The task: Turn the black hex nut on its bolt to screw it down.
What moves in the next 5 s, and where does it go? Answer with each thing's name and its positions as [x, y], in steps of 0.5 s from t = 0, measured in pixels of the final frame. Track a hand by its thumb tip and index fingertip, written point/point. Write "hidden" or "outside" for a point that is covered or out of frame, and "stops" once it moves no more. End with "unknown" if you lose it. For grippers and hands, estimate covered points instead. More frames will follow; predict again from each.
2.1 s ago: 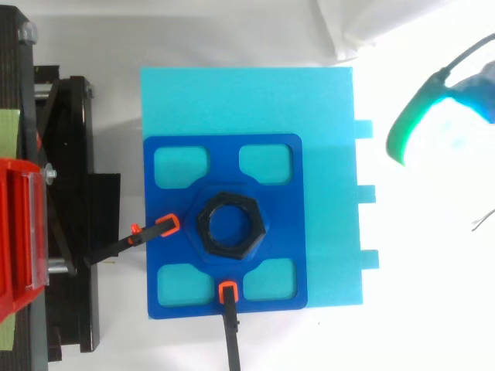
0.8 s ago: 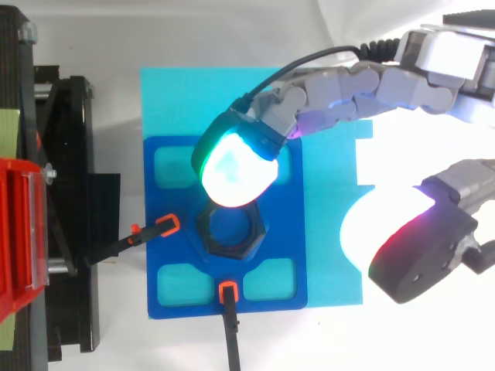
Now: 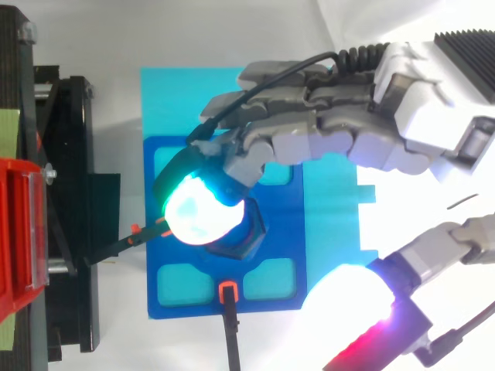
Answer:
five-fingered robot hand: [309, 344]/[193, 235] [240, 359]/[157, 263] [227, 354]/[164, 258] [216, 348]/[171, 258] [214, 346]/[173, 256] [222, 350]/[184, 262] [227, 341]/[185, 259] [234, 328]/[186, 252] [241, 298]/[187, 227] [254, 256]/[208, 186] [244, 265]/[193, 190]

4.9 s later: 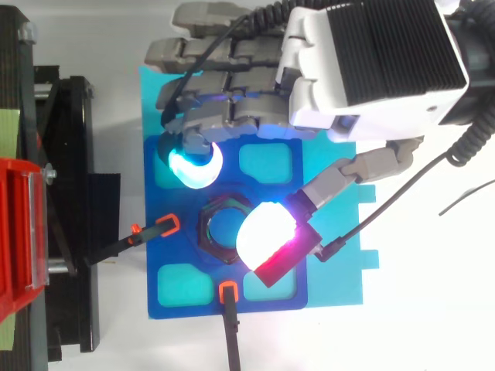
five-fingered robot hand: [247, 254]/[197, 180] [229, 308]/[177, 231] [220, 353]/[168, 273] [224, 357]/[174, 280] [231, 347]/[181, 272] [234, 311]/[180, 240] [248, 264]/[189, 197] [236, 288]/[170, 214] [223, 330]/[158, 251] [216, 360]/[156, 282] [216, 364]/[162, 288]

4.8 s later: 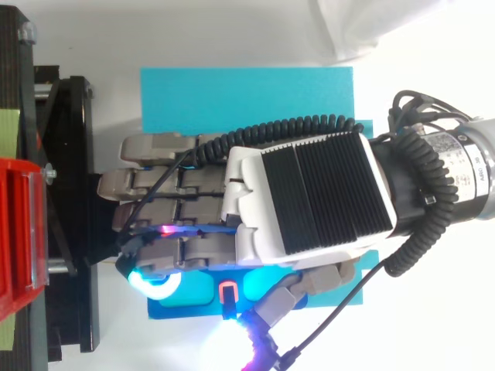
five-fingered robot hand: [214, 367]/[157, 291] [219, 360]/[169, 284] [225, 357]/[172, 284] [229, 353]/[175, 280] [235, 342]/[179, 270] [247, 303]/[186, 236] [260, 270]/[192, 206] [256, 277]/[187, 209] [242, 340]/[177, 265] [241, 362]/[177, 289] [243, 367]/[180, 297]

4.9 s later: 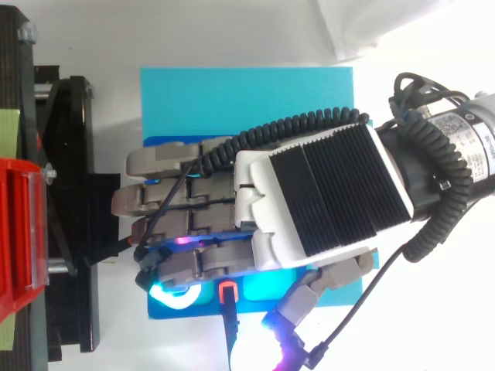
five-fingered robot hand: [242, 369]/[179, 300] [248, 356]/[185, 286] [256, 339]/[191, 270] [261, 320]/[191, 255] [256, 327]/[185, 262] [247, 340]/[179, 274] [261, 304]/[187, 247] [274, 266]/[196, 215] [273, 274]/[199, 216] [254, 325]/[182, 260] [240, 351]/[170, 288]

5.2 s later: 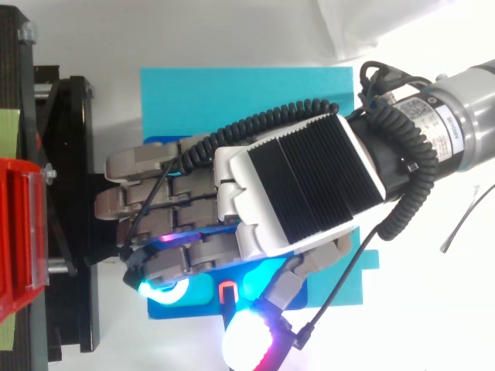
five-fingered robot hand: [235, 357]/[167, 296] [242, 355]/[173, 293] [249, 337]/[177, 279] [257, 316]/[181, 262] [265, 295]/[185, 245] [270, 278]/[190, 229] [269, 279]/[189, 226] [258, 304]/[172, 255] [255, 331]/[160, 290] [265, 356]/[163, 298] [273, 362]/[166, 290]

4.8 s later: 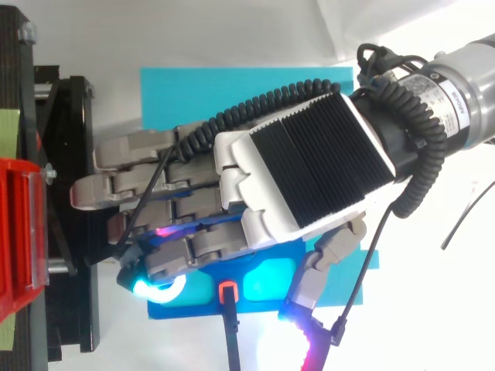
five-fingered robot hand: [271, 367]/[162, 294] [276, 354]/[171, 283] [278, 345]/[177, 274] [280, 333]/[181, 263] [289, 304]/[185, 242] [299, 271]/[195, 216] [304, 266]/[202, 208] [290, 281]/[194, 228] [263, 314]/[173, 262] [255, 343]/[167, 295] [252, 349]/[167, 302]

